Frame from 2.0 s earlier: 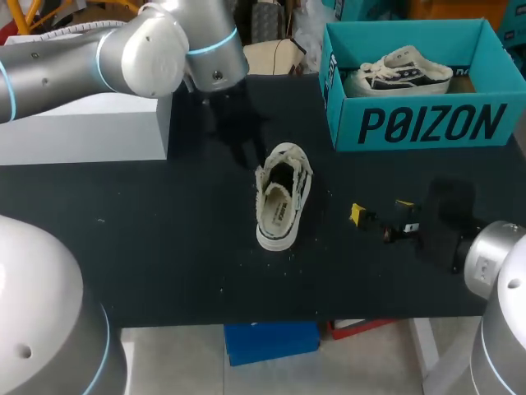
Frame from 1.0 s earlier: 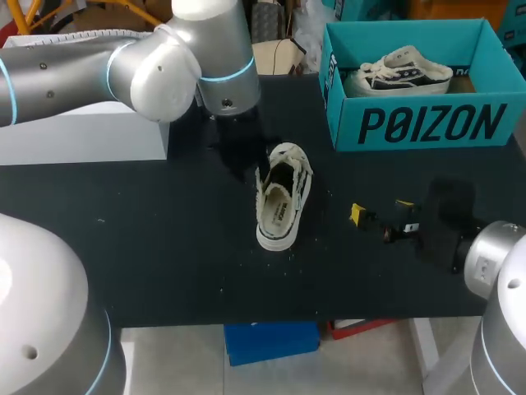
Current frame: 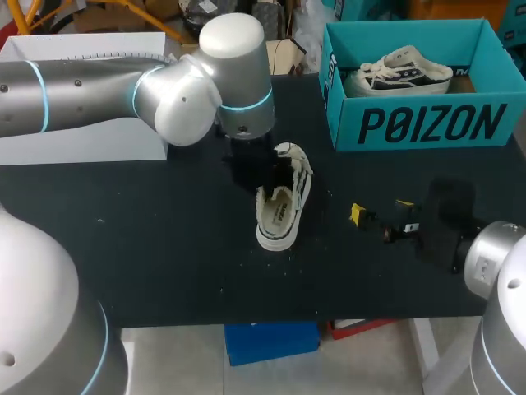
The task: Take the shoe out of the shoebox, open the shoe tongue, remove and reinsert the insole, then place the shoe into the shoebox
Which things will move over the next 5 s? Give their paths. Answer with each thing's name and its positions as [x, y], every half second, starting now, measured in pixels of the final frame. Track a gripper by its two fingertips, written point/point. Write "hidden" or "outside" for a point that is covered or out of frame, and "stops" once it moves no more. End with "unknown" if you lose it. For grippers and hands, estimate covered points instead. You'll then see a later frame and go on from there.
black and cream canvas sneaker: [282, 197] [270, 161] [258, 125] [208, 100] [134, 83] [59, 66] [71, 87] [80, 105] stops
white shoebox: [81, 100] [81, 100] [81, 100] [81, 100] [81, 100] [81, 100] [81, 101] [80, 105] [79, 113] [79, 118] [79, 118]
robot's left gripper: [269, 194]/[260, 194] [267, 183]/[266, 183] [255, 131]/[254, 132] [168, 72]/[167, 73] [65, 64]/[64, 65] [49, 77]/[49, 78] [74, 101]/[74, 103] [74, 125]/[73, 126] [74, 121]/[74, 122] stops

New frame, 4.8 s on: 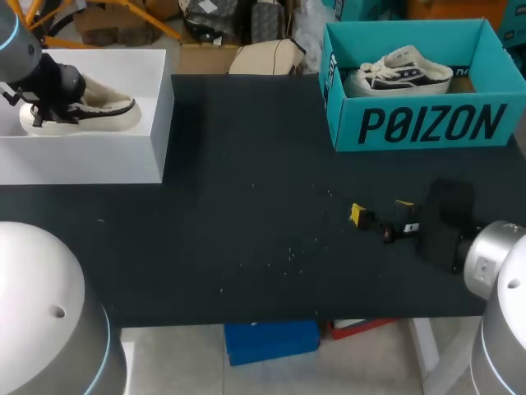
black and cream canvas sneaker: [81, 109] [79, 110] [71, 114] [67, 114] [72, 99] [78, 84] [82, 75] [104, 78] [89, 64] [71, 49] [61, 62]
robot's left gripper: [77, 120]/[76, 121] [75, 122]/[75, 124] [66, 127]/[66, 128] [63, 128]/[62, 130] [66, 112]/[66, 113] [70, 94]/[69, 95] [72, 84]/[71, 86] [93, 84]/[92, 85] [74, 73]/[74, 74] [60, 54]/[60, 55] [54, 75]/[53, 77]

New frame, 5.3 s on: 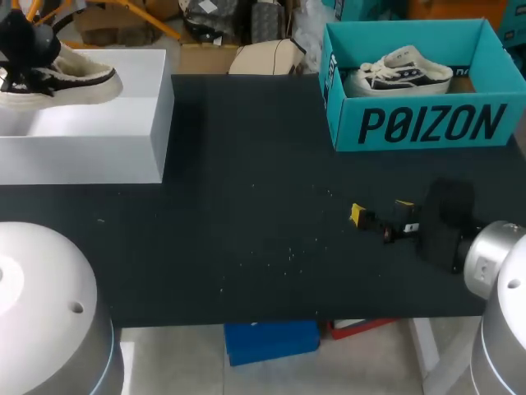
black and cream canvas sneaker: [58, 81] [58, 108] [66, 126] [63, 136] [62, 141] [62, 141] [62, 141] [62, 141] [62, 141] [62, 138] [61, 127]
robot's left gripper: [51, 93]/[51, 94] [51, 118]/[51, 119] [51, 128]/[51, 129] [52, 124]/[52, 125] [60, 68]/[48, 95] [50, 65]/[33, 100] [67, 88]/[47, 118] [79, 104]/[59, 131] [83, 119]/[65, 139] [82, 130]/[66, 147] [76, 143]/[71, 147]

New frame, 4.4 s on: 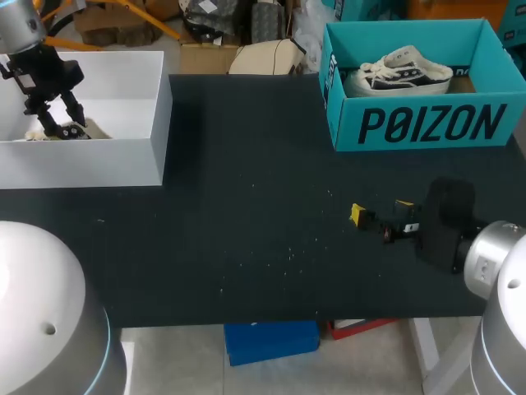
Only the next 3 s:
black and cream canvas sneaker: [62, 141] [61, 129] [60, 117] [59, 105] [62, 121] [64, 137] [66, 146]
robot's left gripper: [82, 130]/[67, 145] [77, 140]/[70, 147] [70, 137]/[70, 138] [54, 97]/[53, 98] [67, 110]/[66, 111] [78, 126]/[77, 127] [83, 93]/[68, 115]

